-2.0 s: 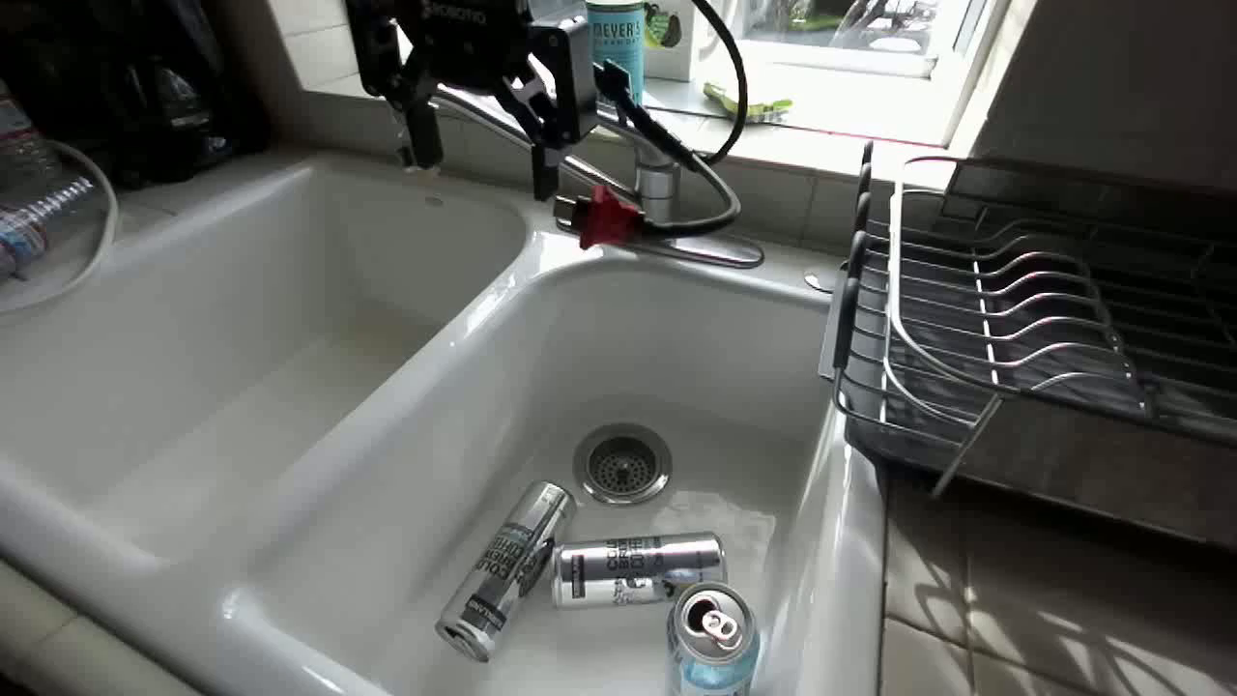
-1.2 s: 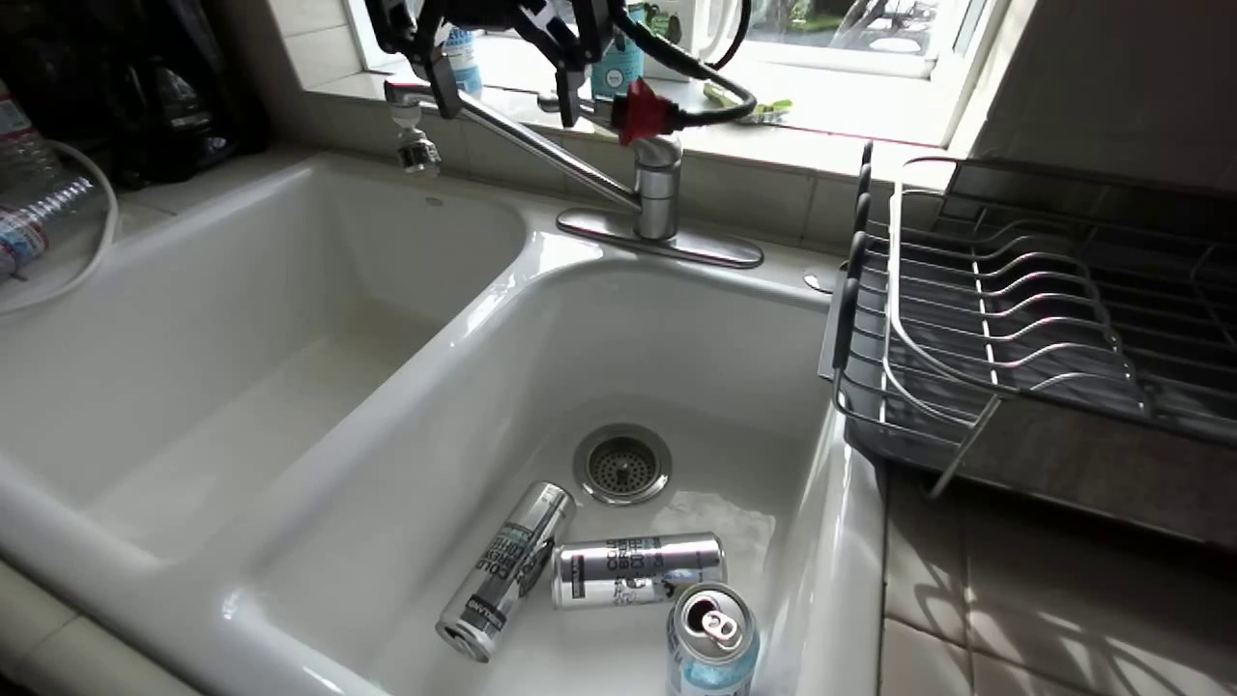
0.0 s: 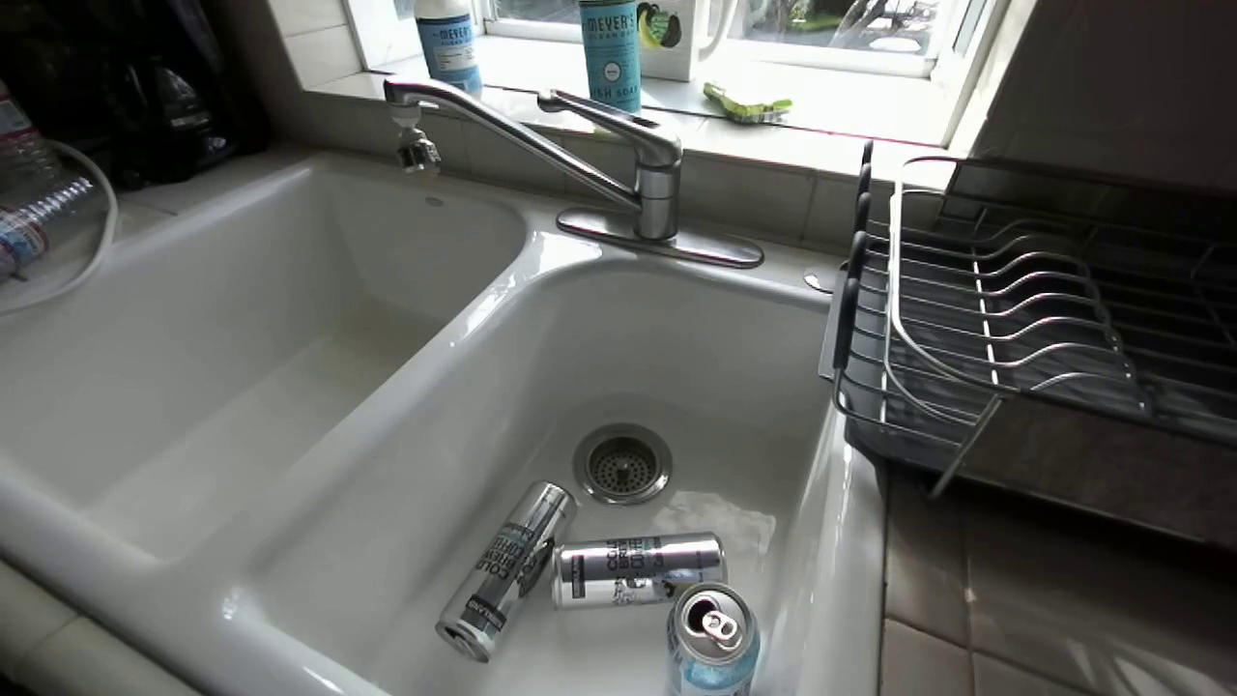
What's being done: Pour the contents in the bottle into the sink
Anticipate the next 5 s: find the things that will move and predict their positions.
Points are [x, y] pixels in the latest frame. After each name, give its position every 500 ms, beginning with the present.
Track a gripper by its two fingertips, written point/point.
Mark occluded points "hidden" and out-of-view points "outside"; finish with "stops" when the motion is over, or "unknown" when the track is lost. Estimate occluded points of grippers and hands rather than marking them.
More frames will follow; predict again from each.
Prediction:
teal dish soap bottle: [613, 50] [613, 50] [611, 50] [610, 50] [609, 50] [619, 48] [610, 34] [568, 13] [522, 6] [513, 3] hidden

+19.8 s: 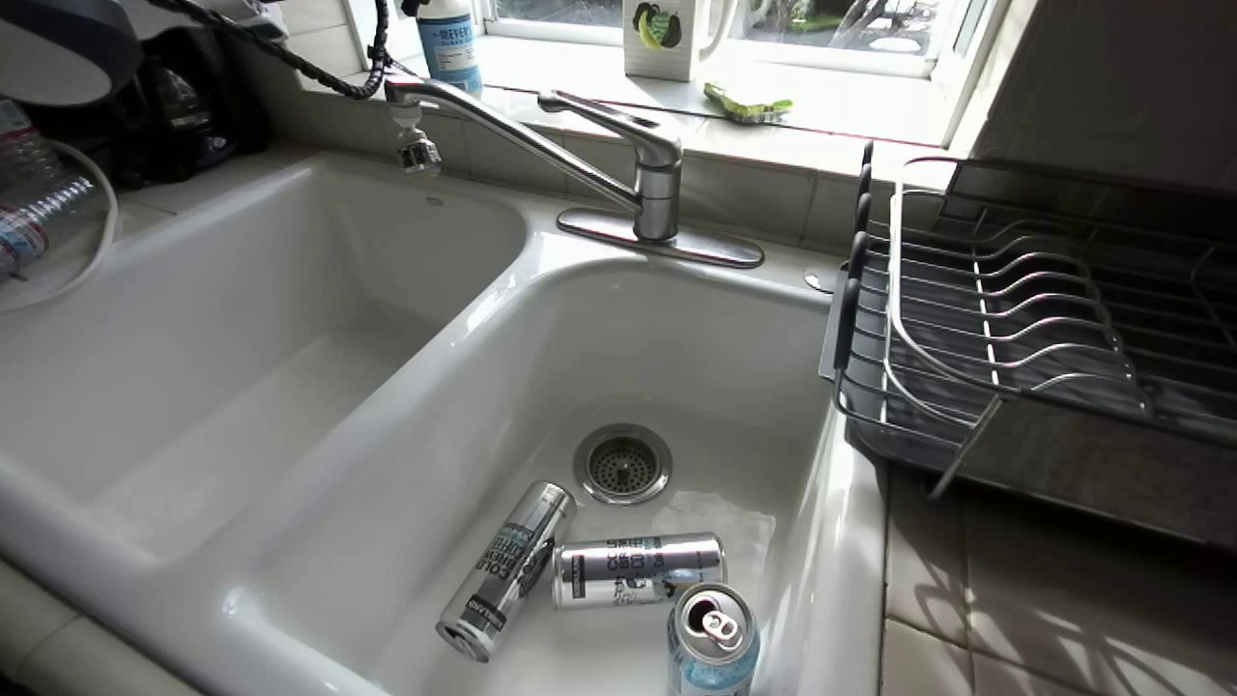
teal dish soap bottle: [416, 2] [425, 2] hidden hidden hidden hidden hidden [557, 16] [548, 27] [541, 35] [565, 40]

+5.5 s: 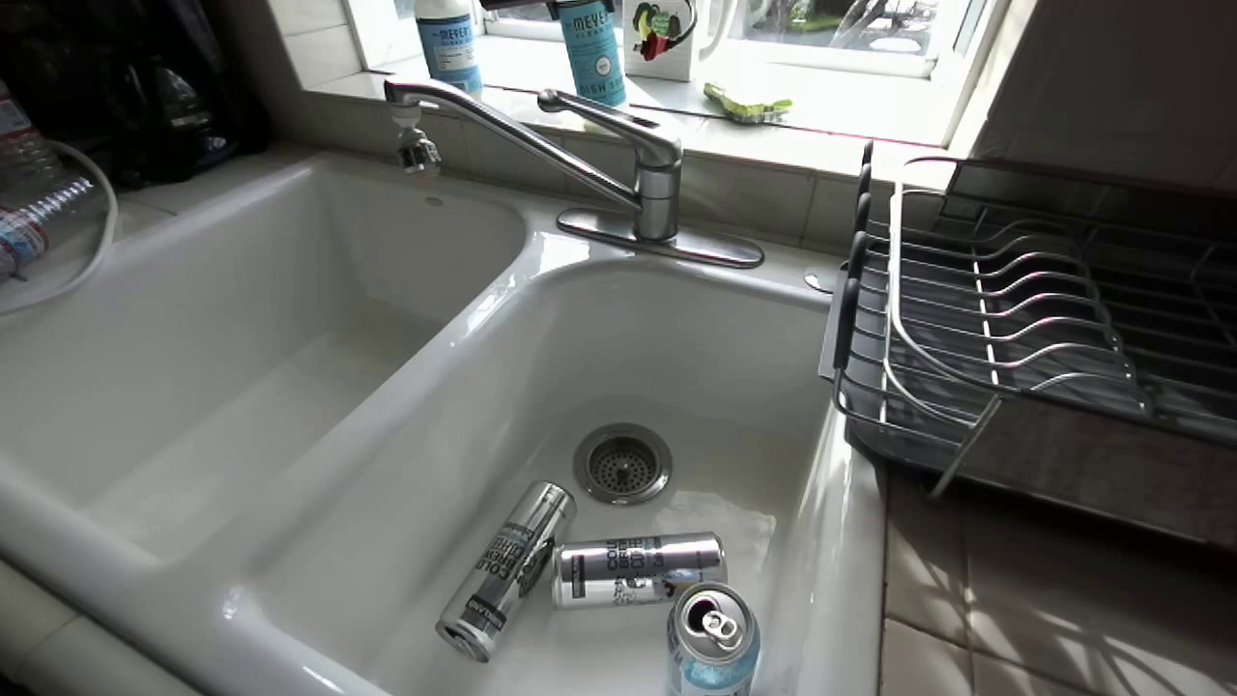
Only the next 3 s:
black two-finger gripper: [553, 17]/[611, 10] [550, 19]/[627, 13] [556, 30]/[645, 26] [566, 46]/[658, 40] [560, 41]/[657, 33] outside outside

